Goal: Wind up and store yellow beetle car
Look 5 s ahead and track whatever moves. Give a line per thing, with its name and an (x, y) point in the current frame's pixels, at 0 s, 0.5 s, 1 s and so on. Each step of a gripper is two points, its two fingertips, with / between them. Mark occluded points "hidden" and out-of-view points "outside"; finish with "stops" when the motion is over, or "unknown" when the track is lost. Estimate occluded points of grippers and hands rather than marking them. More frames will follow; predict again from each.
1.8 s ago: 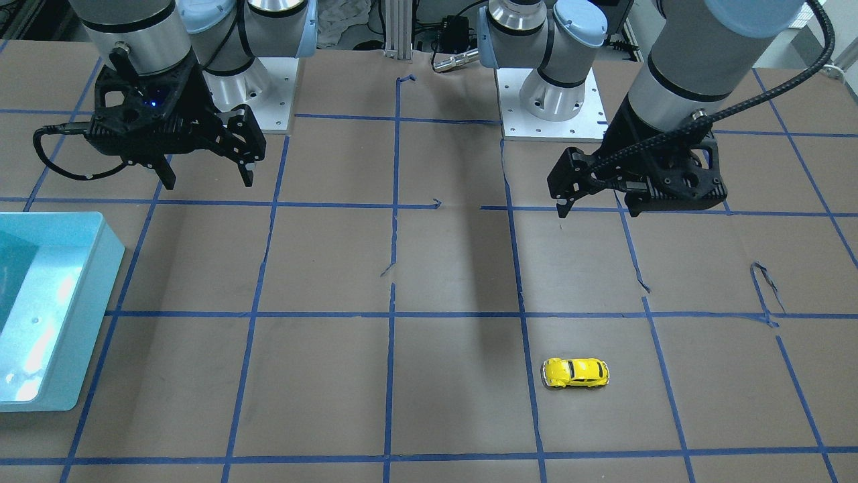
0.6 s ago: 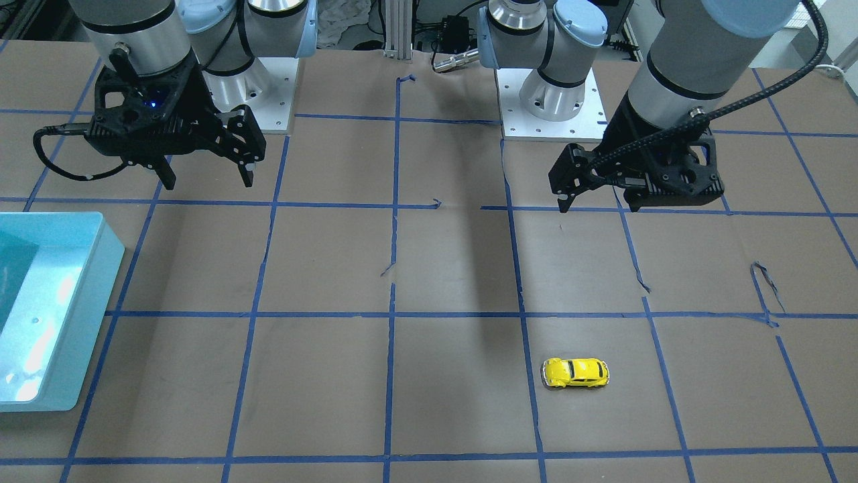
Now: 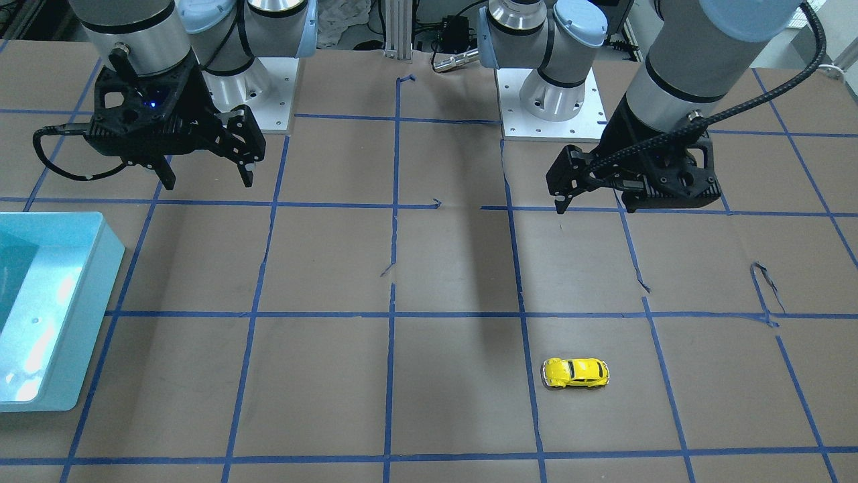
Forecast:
robot's left gripper: (623, 208)/(561, 209) (621, 212)/(559, 213) (618, 217)/(559, 222) (622, 216)/(560, 221) (617, 230)/(567, 254) (591, 247)/(573, 294) (575, 282)/(576, 334) (574, 318)/(579, 369) (564, 344)/(568, 395) stops

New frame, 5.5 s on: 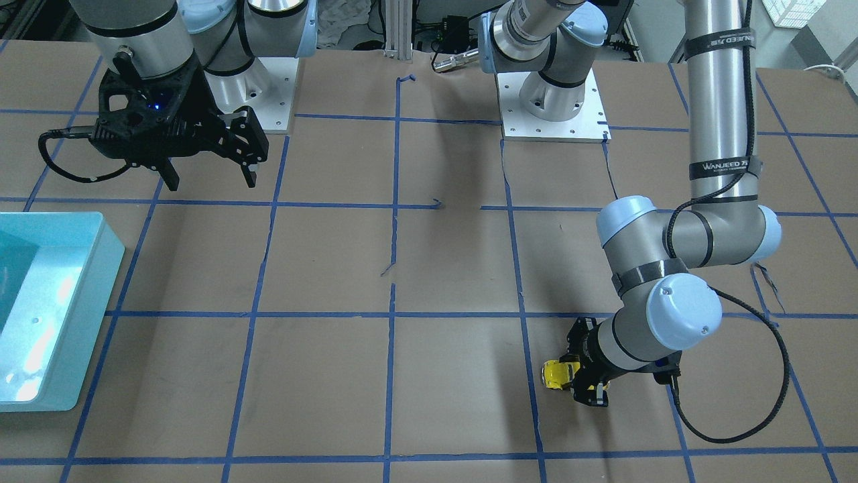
yellow beetle toy car: (575, 373) (569, 379) (573, 379) (578, 379) (584, 378) (599, 378) (614, 377) (621, 375) (627, 373) (617, 371) (539, 371)
robot's left gripper: (563, 362)/(566, 387) (559, 368)/(563, 391) (555, 370)/(560, 394) (556, 371)/(561, 394) (571, 366)/(575, 389) (590, 367)/(593, 390) (603, 365)/(607, 388) (611, 365)/(616, 387) (616, 362)/(620, 385) (624, 361)/(629, 384) (638, 337)/(649, 388)

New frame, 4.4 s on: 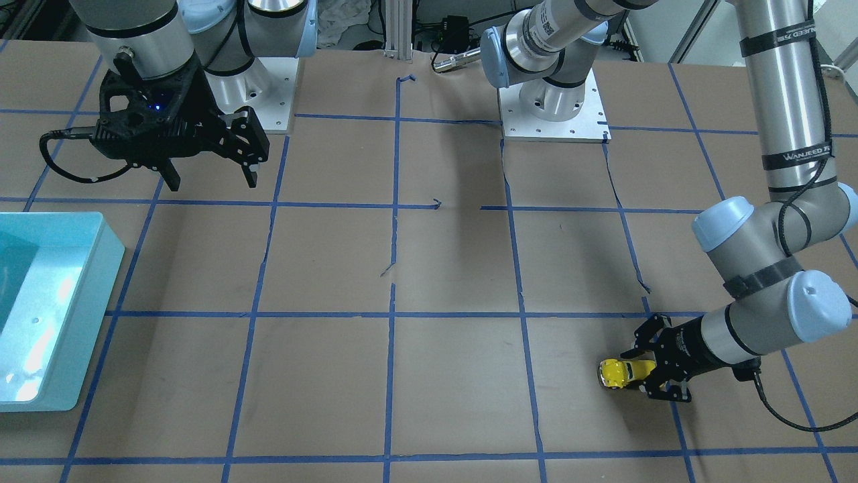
yellow beetle toy car: (631, 372) (554, 371) (442, 369) (294, 367) (228, 367) (162, 366) (146, 366) stops
robot's left gripper: (622, 360)/(627, 384) (634, 341)/(646, 392) (669, 308)/(664, 359) (701, 243)/(661, 282) (639, 207)/(580, 226) (641, 209)/(575, 216) (636, 202)/(569, 202) (618, 190)/(554, 189) (617, 189)/(554, 188) (622, 182)/(558, 181) (621, 182)/(557, 181)
robot's right gripper: (252, 183)/(181, 186) (252, 183)/(181, 186) (252, 183)/(182, 187) (250, 183)/(180, 187) (246, 187)/(175, 190) (233, 223)/(162, 227) (233, 244)/(169, 267) (241, 239)/(205, 283) (173, 275)/(164, 327) (151, 312)/(144, 364) (152, 333)/(136, 387)

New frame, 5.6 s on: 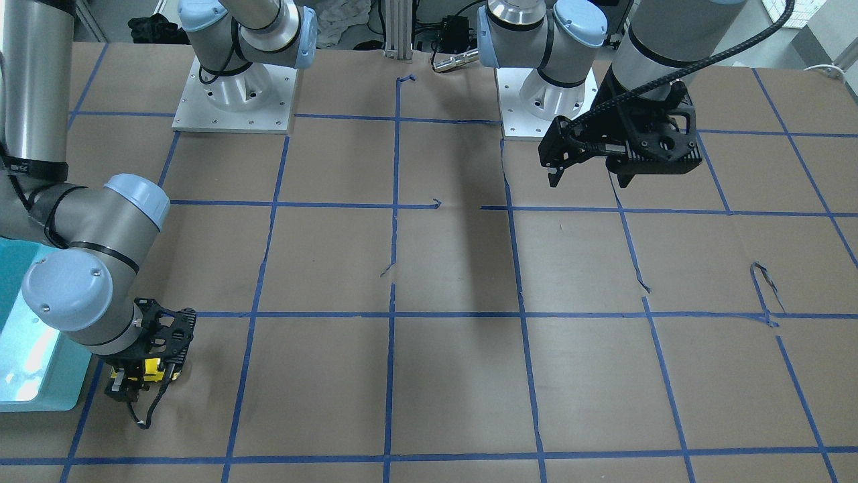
yellow beetle toy car: (146, 366) (145, 364) (143, 360) (134, 331) (82, 314) (28, 298) (2, 294) (6, 301) (11, 309) (18, 311) (25, 313)
robot's right gripper: (159, 337)/(144, 386) (157, 351)/(150, 375) (154, 345)/(145, 370) (138, 313)/(128, 339) (82, 302)/(73, 328) (9, 288)/(1, 314) outside outside (14, 297)/(8, 320) (24, 297)/(18, 321) (22, 283)/(10, 330)

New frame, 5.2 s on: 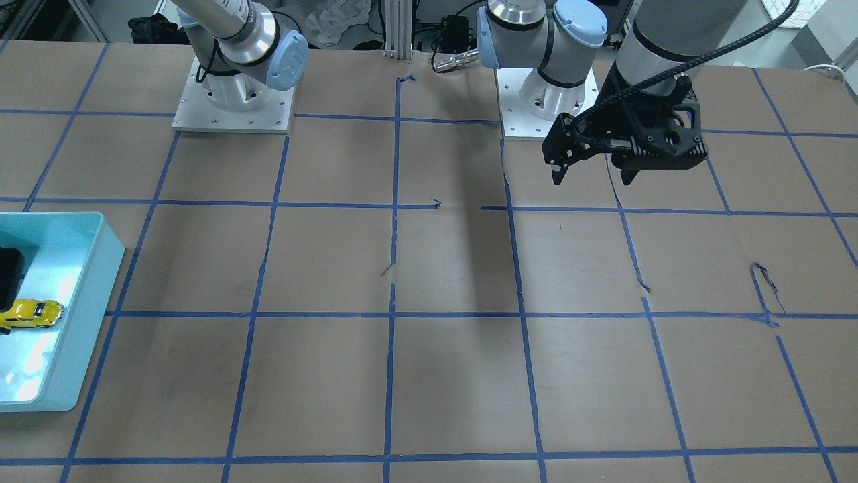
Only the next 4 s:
robot's right gripper: (12, 276)/outside outside outside outside (82, 137)/(36, 194) (208, 137)/(150, 180) (249, 142)/(176, 164) (250, 155)/(173, 158) (248, 166)/(170, 163)

